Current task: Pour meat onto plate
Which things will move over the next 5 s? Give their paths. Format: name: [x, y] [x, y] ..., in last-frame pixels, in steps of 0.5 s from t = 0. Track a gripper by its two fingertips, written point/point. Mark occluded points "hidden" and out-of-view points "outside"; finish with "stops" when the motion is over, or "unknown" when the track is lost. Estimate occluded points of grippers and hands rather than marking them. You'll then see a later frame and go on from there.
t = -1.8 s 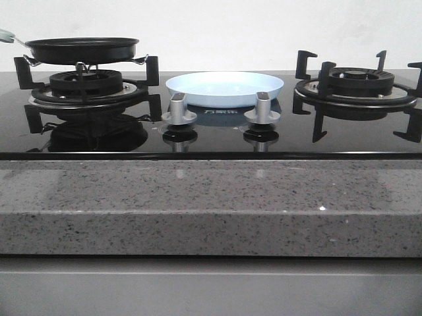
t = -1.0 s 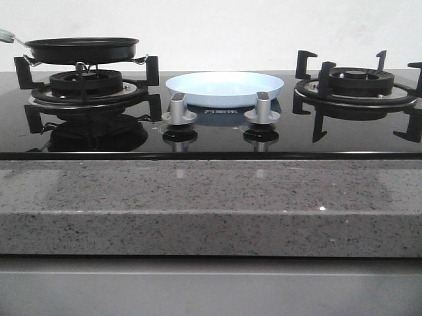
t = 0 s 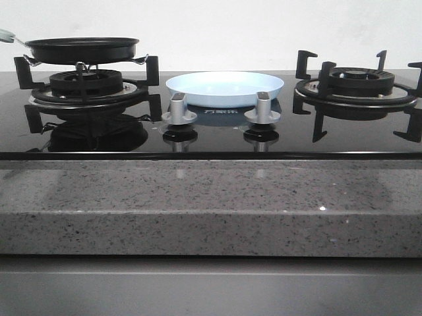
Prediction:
light blue plate: [225, 89] [225, 89] [225, 89] [225, 89] [225, 89] [225, 89] [225, 89] [224, 89] [224, 90] [224, 74] [226, 37]
robot's right gripper: outside outside outside outside outside [291, 11]/[322, 13] [263, 53]/[290, 54] [265, 83]/[286, 83] [273, 83]/[278, 83] [271, 65]/[273, 65] [281, 17]/[283, 17]

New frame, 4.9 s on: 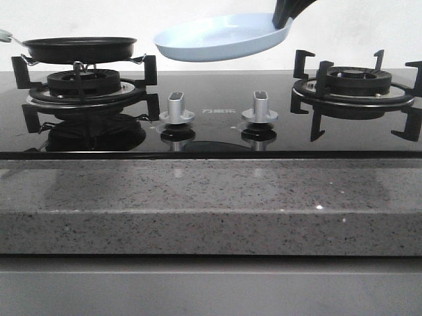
light blue plate: [223, 38] [240, 36] [244, 73] [243, 89] [242, 92] stops
black frying pan: [80, 50] [80, 50] [80, 50] [80, 50] [80, 50] [80, 50] [80, 50] [80, 50] [82, 48] [84, 41] hidden
robot's left gripper: outside outside outside outside outside outside outside outside/[9, 6] [3, 29]/[10, 8] [7, 14]/[9, 5] outside
robot's right gripper: [280, 19]/[282, 20] [315, 10]/[317, 11] [325, 59]/[327, 60] [316, 74]/[318, 75] stops

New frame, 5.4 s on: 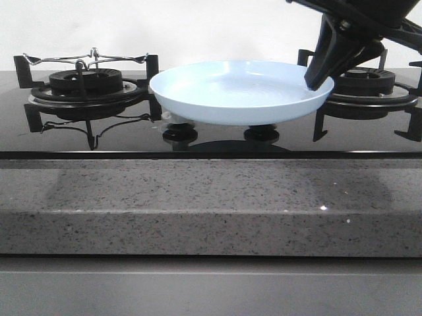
black frying pan: hidden [208, 18] [210, 8] [205, 6] [201, 4] [197, 2] [96, 0] [67, 18] [82, 40] [85, 43] [85, 49]
brown meat pieces: hidden [204, 32] [204, 30] [212, 50] [220, 70] [228, 90] stops
robot's left gripper: outside outside outside outside outside outside outside outside [3, 8]/outside [6, 11]/[8, 2] [7, 24]/outside

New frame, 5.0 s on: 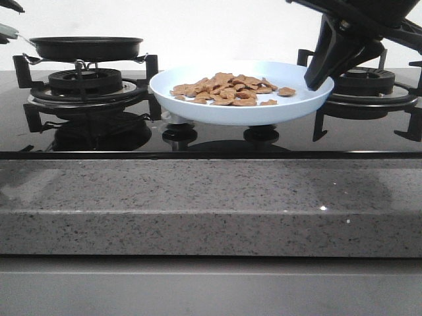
light blue plate: [241, 93] [241, 93] [241, 93] [241, 93] [240, 84] [238, 70] [235, 55] [232, 43] [225, 69] [218, 90] [217, 90]
brown meat pieces: [228, 90] [228, 90] [228, 90] [228, 90] [227, 82] [226, 67] [224, 53] [222, 41] [217, 68] [212, 89] [211, 89]
robot's left gripper: [7, 24]/outside outside outside outside outside stops
robot's right gripper: [316, 74]/[318, 75] [316, 74]/[318, 75] [316, 74]/[318, 75] [316, 74]/[318, 75] [316, 74]/[318, 75] [316, 74]/[318, 75] [309, 42]/[311, 43] [290, 28]/[292, 29] [270, 69]/[272, 69] [267, 74]/[279, 78] outside/[302, 0]

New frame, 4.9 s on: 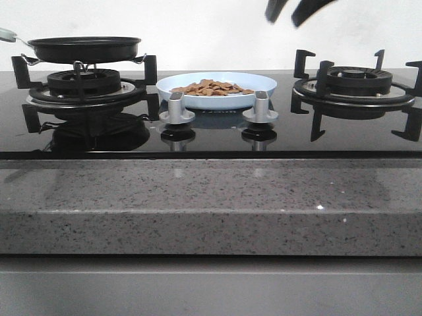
robot's right gripper: [274, 8]/[296, 16] outside outside outside outside outside stops

